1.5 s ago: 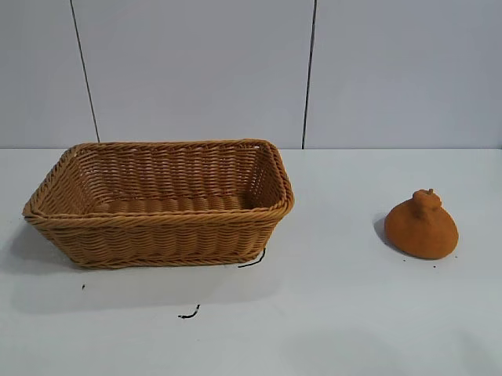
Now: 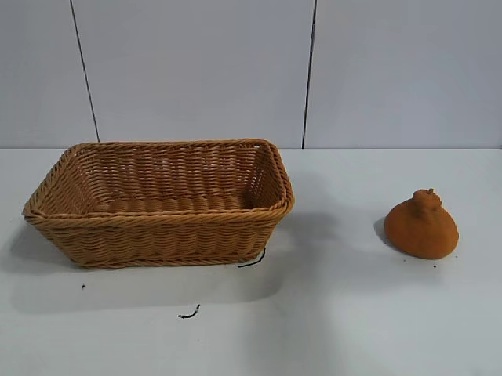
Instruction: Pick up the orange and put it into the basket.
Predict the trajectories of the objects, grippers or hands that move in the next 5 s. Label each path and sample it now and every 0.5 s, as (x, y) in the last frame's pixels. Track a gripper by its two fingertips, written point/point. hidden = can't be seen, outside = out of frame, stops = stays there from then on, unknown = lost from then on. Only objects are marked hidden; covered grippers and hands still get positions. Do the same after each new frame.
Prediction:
orange with knobbed top: (421, 226) (421, 226) (423, 226) (428, 224) (424, 189) (407, 109) (330, 146) (252, 183) (185, 215) (172, 215) (167, 215)
black robot gripper: outside (388, 127)/(462, 127) (380, 185)/(451, 183) (383, 234)/(449, 224) (410, 189)/(442, 176) (391, 108)/(427, 95) (309, 137)/(354, 123) (227, 166)/(280, 152) (175, 179)/(236, 165) (282, 109)/(343, 101) (367, 91)/(416, 85)

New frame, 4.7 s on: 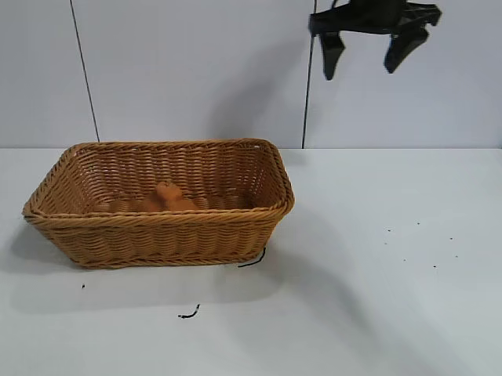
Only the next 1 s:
black robot gripper: (329, 79)/(390, 72) (397, 100)/(437, 95) (466, 120)/(483, 118)

